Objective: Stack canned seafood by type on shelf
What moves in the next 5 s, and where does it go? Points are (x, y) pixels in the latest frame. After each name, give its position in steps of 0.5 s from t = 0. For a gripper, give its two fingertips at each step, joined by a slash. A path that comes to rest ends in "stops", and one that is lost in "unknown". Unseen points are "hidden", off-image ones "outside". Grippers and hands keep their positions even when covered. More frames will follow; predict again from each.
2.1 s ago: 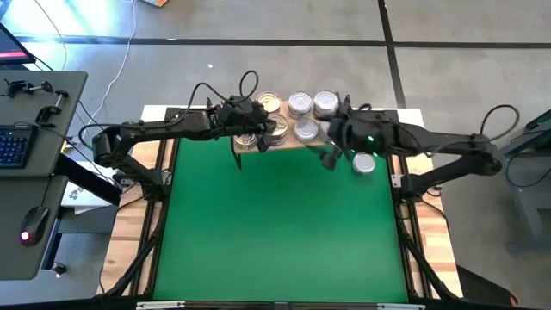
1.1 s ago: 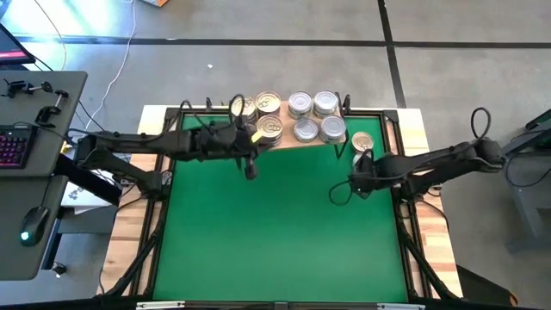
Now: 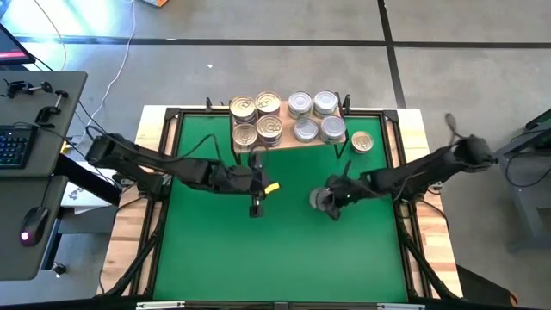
silver can: (319, 199) (301, 201) (301, 201) (301, 201) (301, 201) (300, 202) (300, 192) (302, 163) (305, 135) (306, 124) (306, 124)
robot's left gripper: (281, 185)/(281, 185) (278, 200)/(278, 200) (276, 208)/(276, 208) (283, 224)/(283, 224) (286, 204)/(286, 204) (289, 200)/(289, 200) (285, 204)/(285, 204) (284, 200)/(284, 200) (296, 148)/(296, 148) (303, 128)/(303, 128) (303, 127)/(303, 127)
robot's right gripper: (325, 202)/(325, 202) (302, 205)/(302, 205) (331, 218)/(331, 218) (332, 221)/(332, 214) (310, 217)/(312, 196) (298, 213)/(301, 193) (302, 220)/(305, 202) (306, 208)/(311, 189) (306, 148)/(315, 130) (303, 135)/(312, 118) (302, 137)/(312, 117)

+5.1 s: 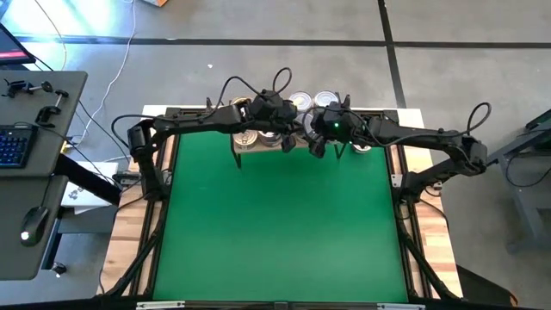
robot's left gripper: (303, 127)/(303, 127) (303, 126)/(303, 126) (306, 127)/(306, 127) (291, 173)/(291, 173) (282, 204)/(282, 204) (280, 209)/(280, 209) (263, 198)/(263, 198) (243, 177)/(243, 177) (237, 160)/(237, 160) (232, 163)/(232, 163) (234, 170)/(234, 170)
robot's right gripper: (302, 137)/(312, 117) (306, 134)/(316, 114) (317, 138)/(328, 115) (355, 167)/(367, 151) (367, 153)/(368, 153) (361, 157)/(361, 157) (352, 157)/(352, 157) (341, 155)/(341, 155) (329, 155)/(329, 155) (328, 162)/(328, 162) (359, 157)/(359, 157)

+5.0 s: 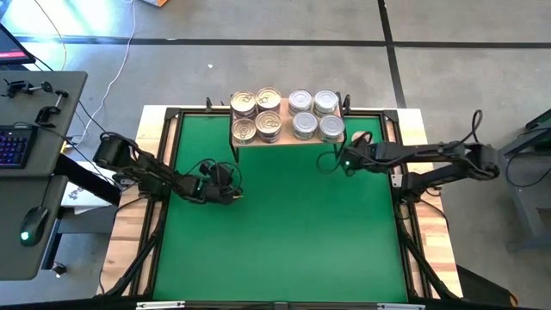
gold pull-tab can: (362, 143) hidden hidden hidden hidden (295, 220) (293, 221) (289, 222) (285, 222) (278, 215) (278, 215)
robot's left gripper: (234, 170)/(234, 170) (234, 170)/(234, 170) (234, 170)/(234, 170) (234, 170)/(234, 170) (234, 171)/(234, 171) (244, 184)/(244, 184) (260, 206)/(260, 206) (261, 211)/(261, 211) (264, 221)/(264, 221) (266, 223)/(267, 226) (263, 209)/(267, 228)
robot's right gripper: (359, 157)/(359, 157) (365, 141)/(365, 141) (362, 146)/(362, 146) (362, 159)/(362, 159) (355, 176)/(355, 176) (294, 215)/(294, 215) (307, 229)/(307, 229) (317, 237)/(317, 225) (292, 236)/(292, 214) (281, 228)/(282, 209) (281, 228)/(281, 209)

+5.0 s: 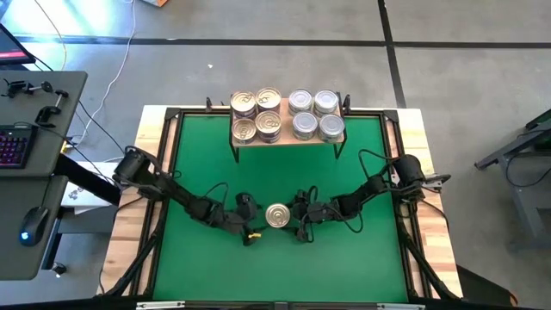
gold pull-tab can: (278, 215) (280, 215) (280, 215) (280, 215) (280, 214) (281, 214) (278, 212) (263, 198) (248, 147) (244, 131) (243, 128)
robot's left gripper: (263, 209)/(267, 228) (274, 207)/(277, 226) (275, 207)/(279, 225) (276, 205)/(281, 225) (278, 205)/(282, 225) (281, 203)/(284, 223) (277, 204)/(283, 223) (265, 200)/(274, 219) (240, 140)/(254, 156) (233, 125)/(249, 139) (235, 120)/(251, 133)
robot's right gripper: (281, 228)/(281, 209) (281, 228)/(282, 209) (281, 228)/(282, 209) (281, 228)/(282, 209) (281, 228)/(282, 209) (281, 227)/(282, 208) (285, 230)/(286, 211) (298, 229)/(300, 210) stops

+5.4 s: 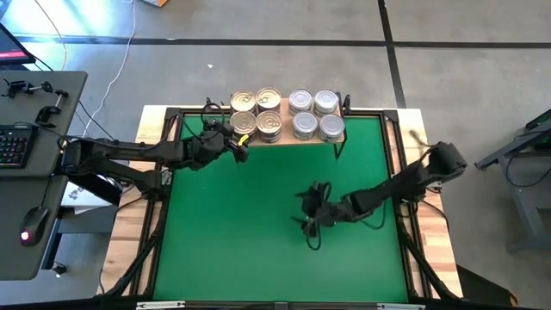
robot's right gripper: (291, 218)/(295, 198) (265, 156)/(266, 142) (243, 121)/(243, 120) (245, 120)/(245, 120) (248, 121)/(248, 121) (249, 120)/(249, 120) (248, 120)/(248, 120) (249, 115)/(249, 115) (254, 120)/(254, 115) (244, 133)/(251, 112) (238, 134)/(246, 114)

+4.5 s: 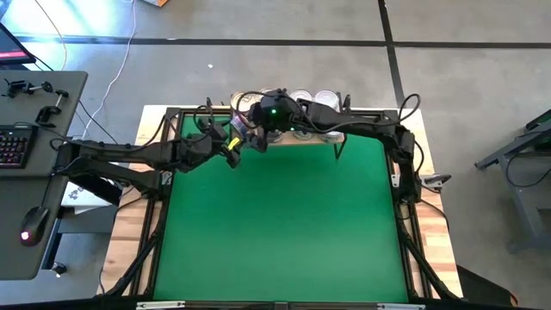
gold pull-tab can: (242, 127) (243, 124) (244, 121) (242, 130) (239, 144) (241, 145) (245, 135) (245, 134) stops
robot's left gripper: (232, 122)/(247, 139) (232, 122)/(247, 139) (232, 122)/(247, 140) (233, 129)/(247, 149) (213, 141)/(228, 161) (206, 142)/(222, 161) (204, 139)/(221, 157) (204, 139)/(221, 157) (204, 139)/(221, 157) (205, 142)/(222, 160) (226, 164)/(238, 183)
robot's right gripper: (244, 133)/(251, 112) (238, 134)/(246, 114) (240, 132)/(245, 119) (242, 136)/(243, 125) (240, 151)/(238, 141) (241, 147)/(241, 141) (245, 140)/(244, 130) (246, 141)/(244, 127) (247, 144)/(244, 126) (261, 178)/(257, 157) (306, 214)/(307, 194)

